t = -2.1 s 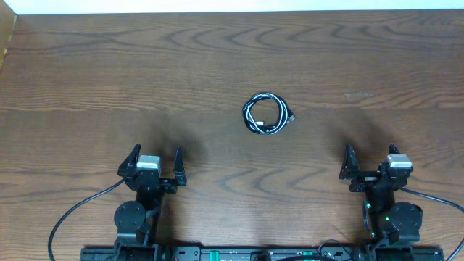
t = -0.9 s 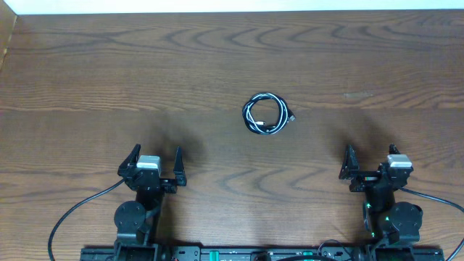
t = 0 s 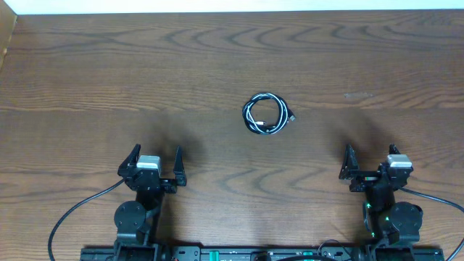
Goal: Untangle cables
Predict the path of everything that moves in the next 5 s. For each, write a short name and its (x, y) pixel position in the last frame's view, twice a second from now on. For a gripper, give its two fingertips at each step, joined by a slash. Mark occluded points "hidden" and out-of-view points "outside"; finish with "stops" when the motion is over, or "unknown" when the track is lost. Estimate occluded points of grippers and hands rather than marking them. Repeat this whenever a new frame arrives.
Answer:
robot's left gripper: (141, 146)/(179, 149) (141, 146)/(179, 149) (141, 146)/(180, 149) (145, 161)/(182, 165) (130, 173)/(173, 179) (129, 168)/(173, 174) (129, 157)/(174, 164) (155, 122)/(195, 134) (154, 114)/(194, 128) (161, 102)/(196, 113) (162, 83)/(192, 92)
robot's right gripper: (348, 145)/(388, 146) (348, 145)/(388, 146) (348, 145)/(388, 146) (348, 145)/(388, 146) (348, 145)/(388, 146) (345, 146)/(385, 145) (362, 155)/(411, 149) (374, 130)/(430, 121) (353, 99)/(398, 93) (359, 96)/(405, 95) (356, 89)/(399, 91)

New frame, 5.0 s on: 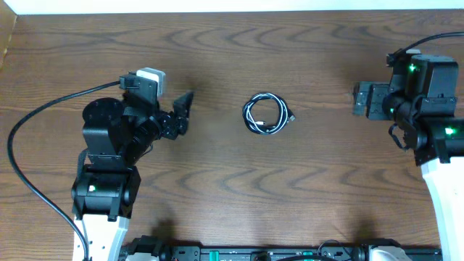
black cable: (267, 114) (267, 114) (267, 114) (267, 114) (267, 114) (267, 114) (267, 114) (271, 116) (277, 120) stops
white cable: (265, 114) (265, 114) (265, 114) (265, 114) (265, 114) (265, 114) (265, 114) (269, 116) (276, 120) stops
robot's left gripper: (162, 83)/(192, 92) (189, 83)/(218, 100) (231, 88)/(254, 106) (246, 94)/(270, 103) (238, 97)/(264, 104) (240, 103)/(262, 111) (241, 104)/(262, 113) (251, 111)/(252, 111) (259, 111)/(260, 112) (253, 91)/(272, 99) (257, 100)/(275, 113)
robot's right gripper: (356, 89)/(399, 91) (335, 87)/(374, 83) (338, 95)/(377, 94) (344, 101)/(383, 102) (342, 111)/(380, 112) (341, 115)/(380, 116) (340, 115)/(379, 117) (339, 116)/(378, 117) (339, 118)/(378, 119) (338, 119)/(377, 121) (332, 117)/(369, 116)

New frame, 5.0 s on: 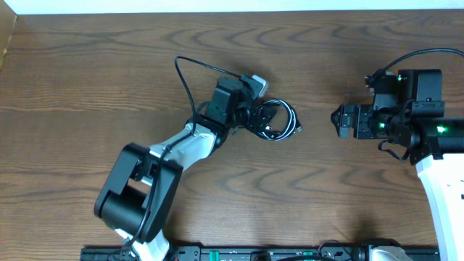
black cable: (277, 120) (278, 119) (277, 117) (269, 115) (259, 112) (253, 109) (250, 108) (251, 109) (256, 108) (274, 109) (287, 120)
white cable: (276, 120) (278, 119) (277, 117) (269, 115) (260, 112) (255, 108) (253, 107) (255, 109) (261, 109) (279, 111) (293, 122)
robot's left gripper: (257, 100)/(275, 113) (260, 111)/(274, 123) (258, 108)/(272, 119) (245, 108)/(259, 117) (242, 113)/(243, 114) (241, 90)/(242, 91) (246, 87)/(247, 88) (250, 90)/(252, 90) (256, 93)/(257, 93) (274, 92)/(275, 93) (289, 102)/(289, 103)
robot's right gripper: (332, 117)/(369, 116) (325, 121)/(359, 118) (324, 123)/(358, 120) (324, 123)/(358, 120) (324, 121)/(358, 118) (324, 118)/(359, 114) (324, 121)/(358, 117) (326, 127)/(361, 124) (319, 126)/(351, 119) (298, 130)/(320, 115) (283, 123)/(296, 114)

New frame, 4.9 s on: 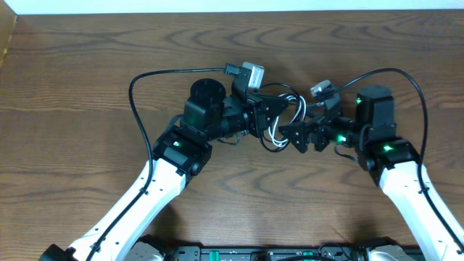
black cable: (282, 117) (306, 129) (320, 135) (317, 135) (310, 134) (281, 125) (250, 115) (256, 118) (261, 119) (281, 112) (280, 123)
white cable: (288, 120) (312, 130) (325, 133) (322, 125) (316, 125) (287, 127) (258, 120) (260, 123) (265, 126) (292, 121) (308, 134)
robot's left gripper: (287, 101)/(288, 102) (277, 99)/(278, 100) (233, 96)/(242, 97) (275, 114)/(280, 117) (302, 124)/(302, 124) (269, 79)/(270, 80) (269, 78)/(270, 78) (283, 87)/(284, 88) (284, 85)/(285, 85) (245, 95)/(246, 95) (208, 97)/(209, 97)
robot's right gripper: (280, 128)/(301, 111) (314, 125)/(314, 125) (336, 124)/(336, 124) (331, 109)/(331, 109) (330, 114)/(330, 114) (324, 128)/(357, 131) (272, 126)/(291, 124) (258, 119)/(279, 122) (265, 124)/(265, 124) (307, 115)/(307, 115) (354, 106)/(354, 106)

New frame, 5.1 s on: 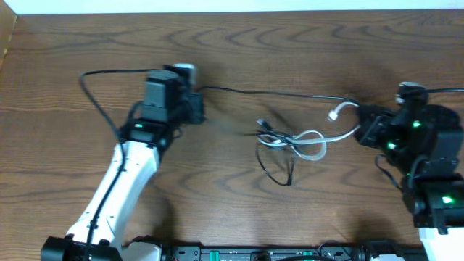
black cable: (279, 126) (271, 124) (262, 122) (273, 121) (278, 122) (279, 123) (278, 125) (277, 127) (281, 123) (285, 120) (287, 119)
white cable: (311, 137) (299, 147) (287, 157) (284, 159) (284, 159) (283, 158) (282, 156) (280, 154) (288, 140) (291, 129) (291, 125)
robot's left gripper: (192, 95)/(193, 95) (129, 92)/(130, 92) (156, 90)/(157, 89) (219, 98)/(220, 98) (235, 104)/(236, 105) (234, 106)/(237, 106) (232, 111)/(240, 113) (233, 119)/(244, 121) (256, 113)/(264, 117) (265, 121)/(271, 124) (282, 136)/(287, 142)
robot's right gripper: (367, 108)/(367, 108) (442, 128)/(442, 128) (384, 119)/(387, 120) (320, 126)/(340, 126) (291, 144)/(312, 143) (294, 149)/(316, 147) (294, 152)/(297, 151) (298, 133)/(298, 133) (308, 111)/(308, 111) (305, 108)/(305, 108) (314, 102)/(314, 102)

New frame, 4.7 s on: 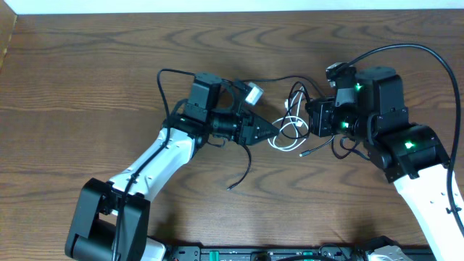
black cable: (286, 119) (287, 119) (289, 119) (289, 120) (290, 121) (294, 123) (293, 122) (291, 125) (286, 134) (277, 138) (277, 122)
white cable: (289, 126) (292, 124) (294, 121) (295, 120) (290, 119) (272, 112) (227, 105) (189, 103) (162, 112) (160, 108) (180, 104)
robot's left gripper: (273, 127)/(278, 132) (283, 135)/(288, 141) (282, 120)/(288, 127) (272, 111)/(282, 116) (288, 118)/(289, 119) (248, 94)/(249, 94) (152, 74)/(153, 74) (118, 76)/(119, 76) (130, 76)/(131, 76) (151, 77)/(152, 77) (183, 85)/(184, 85)
robot's right gripper: (307, 106)/(307, 106) (315, 102)/(315, 102) (313, 104)/(313, 104) (314, 107)/(314, 107) (313, 109)/(313, 109) (374, 134)/(374, 134) (381, 135)/(381, 135) (416, 148)/(416, 148) (332, 114)/(332, 114) (270, 127)/(270, 127) (285, 80)/(285, 80)

